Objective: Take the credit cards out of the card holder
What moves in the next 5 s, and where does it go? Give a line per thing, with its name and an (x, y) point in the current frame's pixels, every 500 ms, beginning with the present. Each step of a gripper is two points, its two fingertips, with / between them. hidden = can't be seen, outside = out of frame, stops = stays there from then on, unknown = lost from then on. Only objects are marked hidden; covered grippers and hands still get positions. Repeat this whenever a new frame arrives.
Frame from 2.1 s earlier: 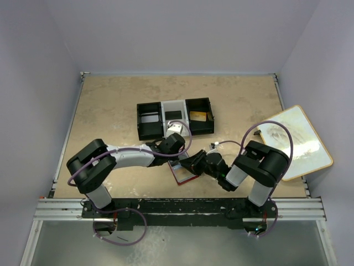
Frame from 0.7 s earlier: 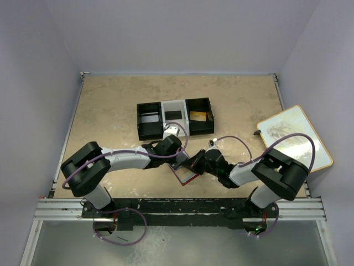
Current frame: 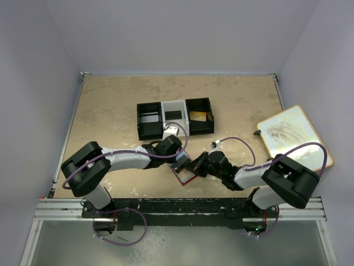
black credit card: (181, 164) (181, 164) (181, 165) (181, 165) (182, 165) (183, 165) (184, 164) (187, 163) (194, 156) (193, 140) (187, 122)
gold credit card: (187, 172) (188, 172) (188, 172) (188, 172) (188, 172) (188, 171) (188, 171) hidden (189, 164) stops
robot's left gripper: (173, 157)/(175, 157) (172, 158)/(177, 159) (171, 162)/(175, 163) (171, 162)/(174, 162) (171, 162)/(174, 162) (171, 162)/(174, 162) (172, 162)/(174, 163) (170, 161)/(172, 161) (164, 157)/(171, 158) (137, 136)/(156, 136) (107, 135)/(126, 131)
robot's right gripper: (185, 166)/(185, 166) (183, 166)/(183, 166) (183, 166)/(183, 166) (182, 164)/(182, 165) (182, 164)/(182, 164) (184, 166)/(184, 166) (182, 164)/(182, 164) (186, 163)/(186, 163) (194, 159)/(194, 159) (201, 146)/(201, 146) (189, 125)/(189, 125)

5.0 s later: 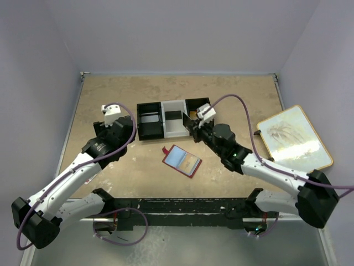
black credit card: (187, 120) (177, 115) (174, 115) (173, 115) hidden hidden hidden hidden (173, 115) stops
robot's right gripper: (188, 123)/(188, 123) (178, 115)/(178, 115) (177, 114)/(177, 114) (178, 111)/(178, 111) (177, 111)/(177, 111) (175, 116)/(176, 115) (174, 118)/(175, 115) (174, 120)/(176, 113) (172, 112)/(172, 112) (174, 122)/(174, 122) (175, 121)/(175, 121)

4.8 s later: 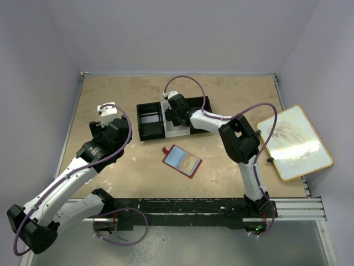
red card holder: (182, 161) (182, 161) (182, 161) (182, 161) (182, 161) (182, 161) (181, 162) (169, 170) (165, 173) (168, 174) (170, 174)
gold credit card: (189, 164) (189, 164) (189, 164) (189, 164) (189, 164) (188, 164) (188, 165) (169, 175) (162, 177) (164, 177) (165, 177)
robot's left gripper: (102, 133)/(122, 129) (102, 133)/(122, 129) (102, 133)/(122, 129) (102, 133)/(122, 129) (103, 133)/(123, 129) (104, 133)/(124, 130) (105, 134)/(125, 130) (126, 146)/(143, 143) (138, 164)/(151, 159) (164, 160)/(176, 159) (173, 152)/(185, 152)
robot's right gripper: (175, 121)/(175, 121) (173, 120)/(173, 120) (172, 117)/(172, 117) (172, 118)/(173, 117) (183, 123)/(189, 121) (188, 151)/(194, 149) (188, 156)/(192, 154) (177, 177)/(179, 176) (165, 182)/(167, 181) (186, 163)/(191, 162) (189, 168)/(193, 167)

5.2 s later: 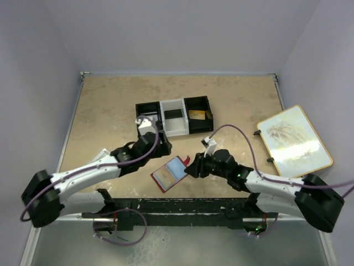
red card holder: (170, 174) (170, 174) (171, 176) (173, 177) (176, 174) (179, 172) stops
gold credit card: (165, 177) (165, 177) (166, 178) (168, 179) (171, 176) (174, 174) stops
robot's left gripper: (160, 148)/(172, 146) (152, 169)/(160, 167) (157, 171)/(161, 170) (154, 172)/(159, 171) (154, 178)/(160, 177) (160, 172)/(167, 172) (160, 170)/(167, 169) (164, 173)/(171, 172) (166, 176)/(171, 174) stops
robot's right gripper: (184, 170)/(189, 168) (171, 176)/(174, 174) (169, 177)/(170, 177) (175, 179)/(175, 179) (179, 171)/(179, 171) (179, 164)/(180, 164) (176, 169)/(176, 169) stops

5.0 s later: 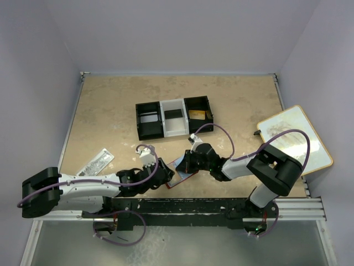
robot's left gripper: (168, 174)/(173, 172) (167, 175)/(173, 173) (166, 175)/(173, 173) (165, 176)/(171, 174) (166, 176)/(172, 174) (167, 175)/(173, 172) (167, 174)/(173, 172) (171, 171)/(178, 169) (173, 171)/(180, 169) (181, 167)/(190, 165) (178, 165)/(187, 163)
robot's right gripper: (176, 169)/(176, 169) (176, 169)/(176, 169) (176, 168)/(176, 168) (175, 168)/(175, 168) (175, 168)/(175, 168) (175, 168)/(175, 168) (175, 168)/(175, 168) (175, 167)/(175, 167) (181, 167)/(182, 167) (196, 160)/(201, 160) (194, 162)/(199, 162)

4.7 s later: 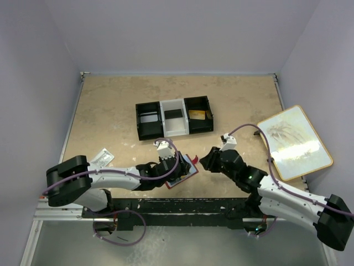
robot's left gripper: (181, 167)/(190, 165) (169, 166)/(177, 163) (157, 171)/(165, 169) (158, 175)/(166, 173) (161, 174)/(168, 173) (164, 173)/(167, 172) (165, 171)/(168, 171) (164, 171)/(167, 170) (164, 172)/(166, 172) (164, 172)/(168, 171) (170, 172)/(174, 171)
robot's right gripper: (200, 160)/(205, 160) (186, 165)/(189, 165) (170, 171)/(171, 171) (174, 169)/(176, 168) (175, 170)/(177, 169) (177, 171)/(178, 171) (177, 173)/(179, 173) (177, 172)/(177, 172) (178, 169)/(178, 169) (180, 170)/(180, 170) (181, 171)/(181, 171)

